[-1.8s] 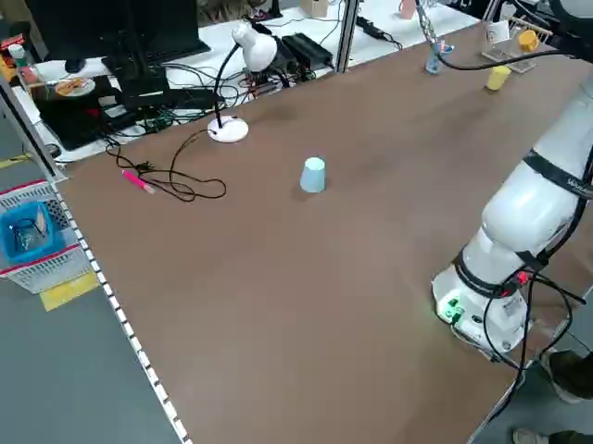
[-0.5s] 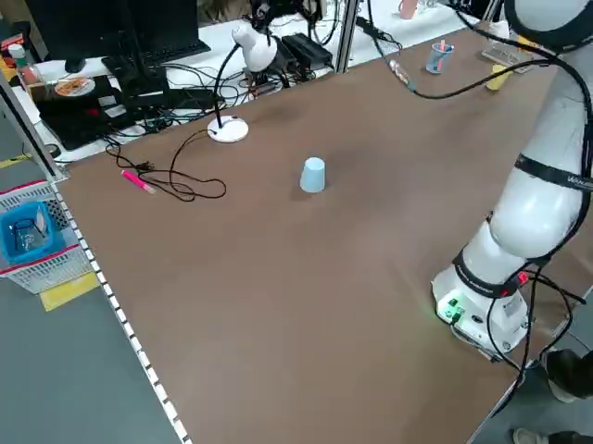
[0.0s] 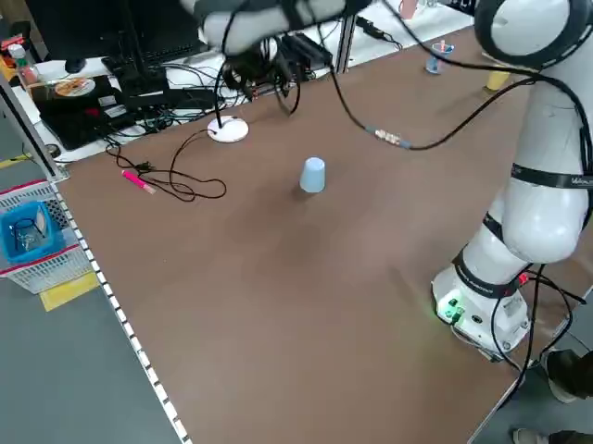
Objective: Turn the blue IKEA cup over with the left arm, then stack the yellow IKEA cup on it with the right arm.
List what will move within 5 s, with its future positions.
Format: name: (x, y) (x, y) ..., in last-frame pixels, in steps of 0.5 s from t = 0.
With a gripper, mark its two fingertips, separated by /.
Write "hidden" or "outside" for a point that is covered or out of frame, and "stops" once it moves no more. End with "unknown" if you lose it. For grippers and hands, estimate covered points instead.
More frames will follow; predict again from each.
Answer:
light blue cup: (313, 175) (313, 175) (313, 175) (313, 175) (313, 175) (313, 170) (313, 143) (312, 117) (319, 89) (337, 60) (366, 62)
yellow cup: (498, 78) hidden hidden hidden hidden hidden hidden hidden (497, 77) (496, 75) (490, 66)
left gripper: (288, 90)/(250, 96) (295, 128)/(269, 121) (301, 167)/(289, 146) (309, 182)/(301, 159) (316, 183)/(309, 164) (322, 178)/(316, 163) (321, 153)/(315, 137) (320, 129)/(314, 110) (327, 101)/(319, 83) (344, 69)/(334, 54) (371, 73)/(365, 55)
right gripper: outside outside (515, 34)/(528, 38) (512, 40)/(524, 43) (507, 50)/(518, 53) (503, 59)/(512, 61) (500, 63)/(509, 65) (498, 66)/(507, 69) (497, 68)/(504, 71) (497, 66)/(503, 70) (493, 57)/(498, 60)

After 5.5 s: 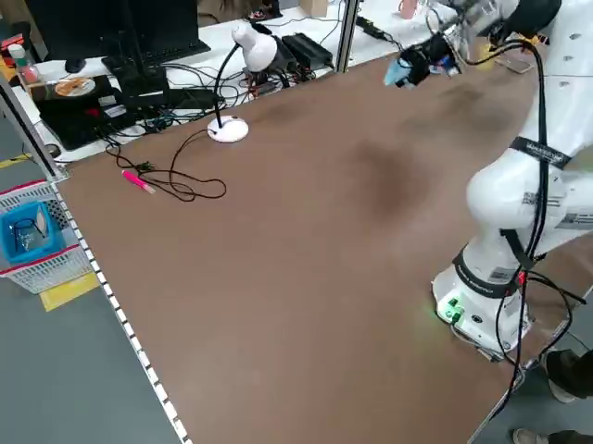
light blue cup: (399, 72) (418, 90) (431, 101) (436, 108) (439, 116) (437, 119) stops
yellow cup: (484, 55) hidden (480, 54) (480, 54) (480, 54) (479, 53) (473, 50) (463, 46) (457, 54) (451, 71) (448, 83)
left gripper: (399, 85)/(400, 65) (414, 99)/(422, 81) (426, 107)/(433, 93) (431, 114)/(438, 101) (434, 120)/(441, 107) (436, 117)/(439, 100) (431, 106)/(432, 87) (420, 89)/(420, 69) (408, 67)/(404, 49) (397, 41)/(384, 27) (390, 26)/(372, 14)
right gripper: (487, 45)/(492, 48) (485, 44)/(490, 47) (485, 44)/(489, 47) (485, 44)/(489, 47) (485, 44)/(489, 47) (485, 44)/(489, 47) (479, 41)/(483, 43) (469, 36)/(473, 39) (463, 44)/(467, 47) (458, 61)/(462, 65) (455, 74)/(459, 78)

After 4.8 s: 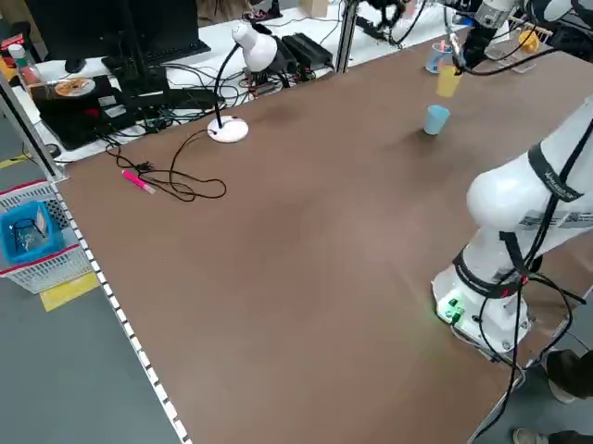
yellow cup: (448, 80) (446, 87) (444, 94) (442, 101) (440, 106) (438, 111) stops
right gripper: (456, 71)/(460, 75) (453, 78)/(457, 81) (451, 84)/(455, 88) (448, 91)/(452, 94) (446, 75)/(455, 79) (444, 59)/(458, 64) (443, 50)/(460, 55) outside outside outside outside

